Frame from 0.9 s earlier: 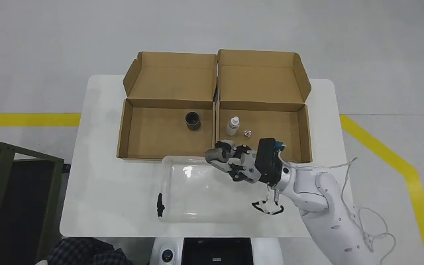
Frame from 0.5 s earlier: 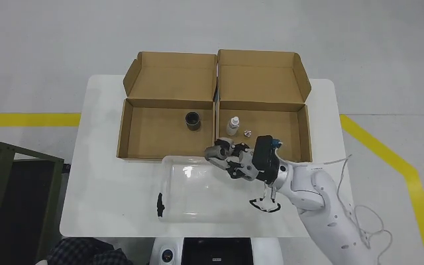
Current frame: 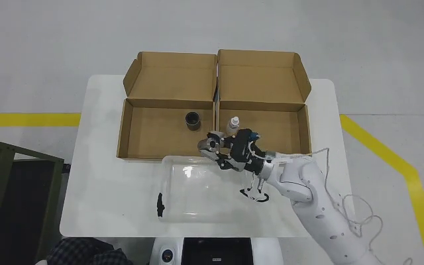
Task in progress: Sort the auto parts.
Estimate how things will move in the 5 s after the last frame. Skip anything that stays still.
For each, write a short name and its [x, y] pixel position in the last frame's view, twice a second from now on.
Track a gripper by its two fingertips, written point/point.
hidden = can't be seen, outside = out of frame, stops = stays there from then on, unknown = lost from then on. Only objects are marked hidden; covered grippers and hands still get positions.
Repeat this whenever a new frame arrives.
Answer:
silver metal cylindrical bushing: [207, 144] [200, 136] hidden hidden hidden hidden hidden hidden [195, 138] stops
robot gripper: [199, 150]/[207, 135] [191, 142]/[198, 128] [189, 142]/[195, 128] [189, 142]/[194, 129] [189, 143]/[194, 131] [189, 145]/[194, 130] [187, 146]/[193, 126] [183, 141]/[186, 121] [196, 139]/[204, 116] [235, 141]/[254, 118] [274, 155]/[308, 129]

